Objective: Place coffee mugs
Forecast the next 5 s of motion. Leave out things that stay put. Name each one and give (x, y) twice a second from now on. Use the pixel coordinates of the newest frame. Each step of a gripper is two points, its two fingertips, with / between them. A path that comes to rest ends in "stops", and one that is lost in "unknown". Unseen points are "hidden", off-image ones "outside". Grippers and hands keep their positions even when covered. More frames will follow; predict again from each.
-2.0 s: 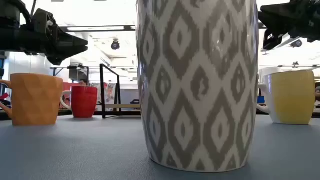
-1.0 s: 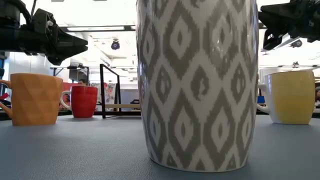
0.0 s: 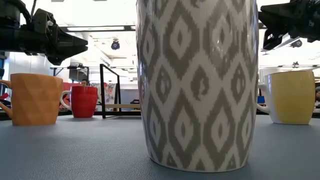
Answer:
robot's right gripper: (256, 19)/(253, 22) (256, 19)/(253, 23) (256, 19)/(253, 23) (256, 19)/(253, 22) (256, 19)/(253, 22) (256, 19)/(253, 22) (256, 19)/(253, 22) (256, 19)/(253, 23) (251, 23)/(249, 27) (245, 43)/(245, 46) (252, 52)/(255, 55)

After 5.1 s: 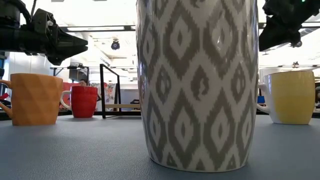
white mug with blue handle: hidden hidden hidden hidden hidden hidden hidden (253, 77) (253, 64) hidden hidden
robot's right gripper: (252, 55)/(255, 57) (250, 70)/(254, 71) (236, 63)/(241, 63) (242, 77)/(248, 77) (239, 93)/(245, 94) (241, 101)/(241, 101) (249, 87)/(249, 87) (260, 76)/(260, 76) (252, 70)/(252, 70) (230, 72)/(230, 72) (215, 84)/(215, 84)

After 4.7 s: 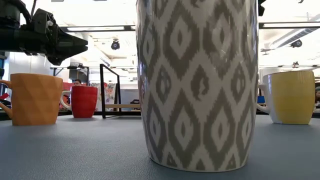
black metal rack with wooden shelf: (158, 92) (155, 92) (152, 92) (150, 92) (147, 92) stops
robot's right gripper: (222, 77)/(222, 77) (212, 86)/(212, 86) (207, 74)/(207, 74) (203, 80)/(203, 80) (200, 78)/(200, 78) (199, 89)/(200, 89) (198, 71)/(198, 71) (190, 61)/(190, 61) (177, 73)/(177, 73) (178, 93)/(178, 93) (178, 92)/(178, 92)

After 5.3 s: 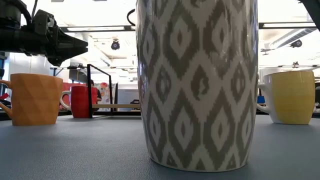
black metal rack with wooden shelf: (146, 92) (150, 92) (153, 92) (157, 92) (161, 91) stops
robot's right gripper: (180, 91)/(179, 90) (188, 68)/(190, 67) (205, 70)/(207, 69) (211, 72)/(214, 71) (218, 73)/(220, 72) (215, 60)/(217, 60) (242, 43)/(241, 45) (280, 52)/(275, 54) (306, 77)/(296, 78) (299, 89)/(298, 89) (264, 75)/(264, 75)

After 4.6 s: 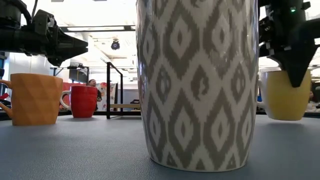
robot's right gripper: (294, 88)/(294, 88) (256, 72)/(256, 72) (222, 63)/(222, 63) (207, 64)/(207, 64) (205, 76)/(205, 76) (206, 82)/(206, 82) (205, 83)/(206, 83) (198, 78)/(200, 78) (206, 70)/(206, 71) (202, 76)/(202, 76) (202, 82)/(202, 82)

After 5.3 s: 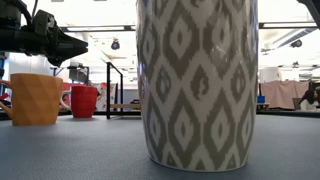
robot's right gripper: (203, 83)/(203, 83) (202, 83)/(203, 83) (199, 83)/(200, 83) (200, 83)/(200, 83) (199, 83)/(199, 83) (201, 85)/(201, 85) (199, 84)/(199, 84) (201, 84)/(201, 84) (201, 84)/(202, 84) (198, 74)/(200, 74) (193, 58)/(194, 58)

